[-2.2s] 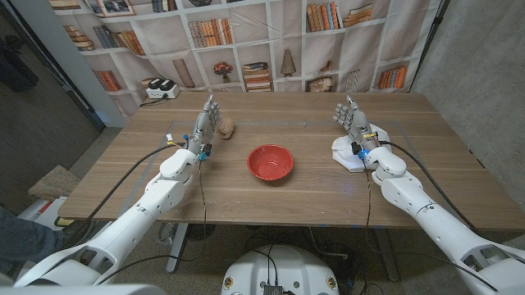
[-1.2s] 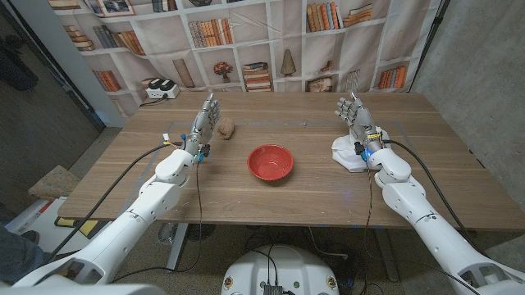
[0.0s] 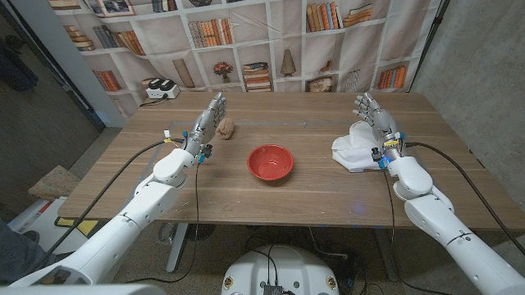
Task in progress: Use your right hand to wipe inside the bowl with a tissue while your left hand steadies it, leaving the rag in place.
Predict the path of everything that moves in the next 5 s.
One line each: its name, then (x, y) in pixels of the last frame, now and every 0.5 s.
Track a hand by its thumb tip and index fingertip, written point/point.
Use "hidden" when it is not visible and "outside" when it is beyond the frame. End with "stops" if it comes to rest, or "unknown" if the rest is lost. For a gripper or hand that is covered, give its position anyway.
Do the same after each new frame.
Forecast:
left robot hand: (221, 93)/(225, 99) (220, 93)/(223, 98) (219, 93)/(222, 98) (220, 95)/(223, 99) (221, 97)/(223, 101) (223, 101)/(223, 101) stops
right robot hand: (366, 93)/(358, 97) (371, 95)/(365, 98) (371, 100)/(371, 96) (371, 103)/(374, 96) (369, 107)/(376, 98) (365, 115)/(375, 102) (360, 120)/(373, 108) (357, 128)/(370, 114) (354, 137)/(367, 120) (352, 145)/(366, 126) (351, 151)/(365, 131)

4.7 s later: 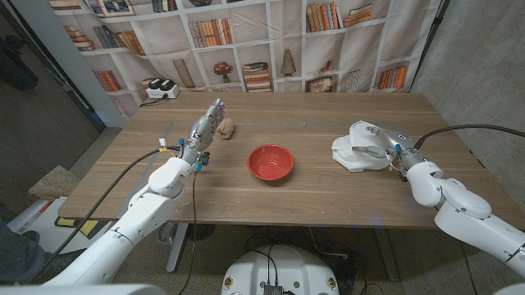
white tissue: (363, 147) (362, 147) (361, 148) (361, 148) (359, 148) (357, 149) (356, 149) (355, 148) (352, 145) (350, 142) (346, 139)
left robot hand: (222, 103)/(219, 99) (222, 103)/(219, 98) (222, 102)/(219, 98) (221, 103)/(217, 98) (219, 103)/(215, 98) (217, 102)/(214, 97) (217, 103)/(214, 97) (218, 108)/(218, 100) (223, 110)/(222, 102) (228, 113)/(226, 104) (231, 122)/(227, 110)
right robot hand: (352, 148)/(366, 129) (350, 153)/(364, 133) (350, 157)/(362, 137) (351, 160)/(360, 141) (353, 159)/(358, 142) (355, 157)/(357, 142) (356, 154)/(356, 141) (355, 151)/(355, 139) (352, 146)/(352, 135) (350, 142)/(349, 130) (346, 138)/(345, 127)

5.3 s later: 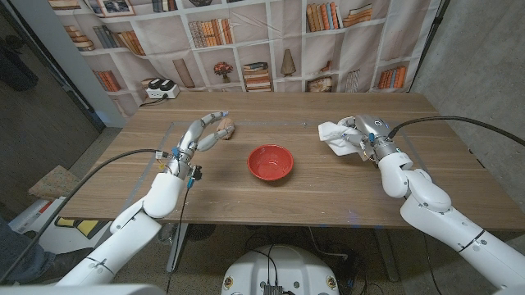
white tissue: (344, 137) (341, 134) (339, 131) (336, 129) (333, 127) (332, 128) (331, 129) (332, 129) (332, 129) (322, 131) (308, 136)
left robot hand: (233, 128)/(228, 113) (240, 139)/(236, 123) (245, 152)/(244, 133) (244, 160)/(245, 143) (244, 167)/(247, 153) (247, 174)/(251, 161) (250, 180)/(256, 168) (255, 181)/(262, 172) (256, 181)/(262, 175) (258, 176)/(265, 172) (260, 172)/(265, 168)
right robot hand: (345, 136)/(342, 125) (342, 133)/(340, 122) (339, 130)/(337, 119) (336, 128)/(334, 116) (332, 125)/(330, 113) (331, 126)/(328, 114) (330, 127)/(327, 115) (333, 128)/(330, 116) (331, 128)/(328, 116) (318, 129)/(318, 116) (304, 134)/(305, 120)

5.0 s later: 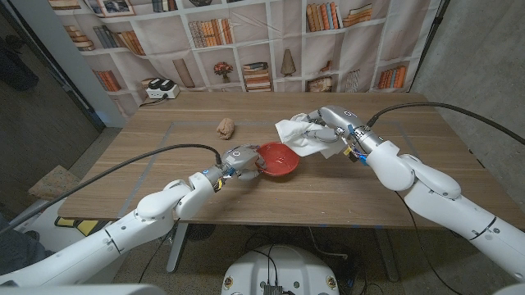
white tissue: (308, 136) (297, 142) (289, 148) (289, 154) (289, 157) (287, 156) stops
right robot hand: (304, 134)/(305, 120) (292, 140)/(292, 125) (287, 146)/(283, 132) (288, 151)/(284, 139) (290, 155)/(284, 144) (288, 158)/(281, 148) (287, 160)/(278, 152) (286, 163)/(277, 155) stops

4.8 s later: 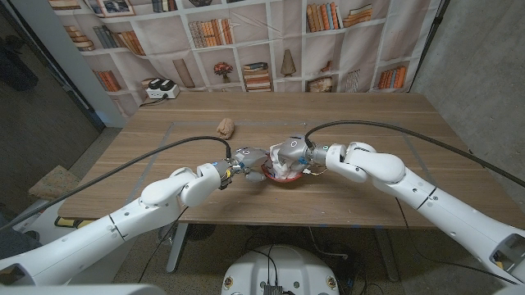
robot's right hand: (291, 161) (289, 153) (295, 156) (299, 160) (296, 160) (291, 152) (292, 148) (299, 151) (304, 157) (304, 163) (299, 155)

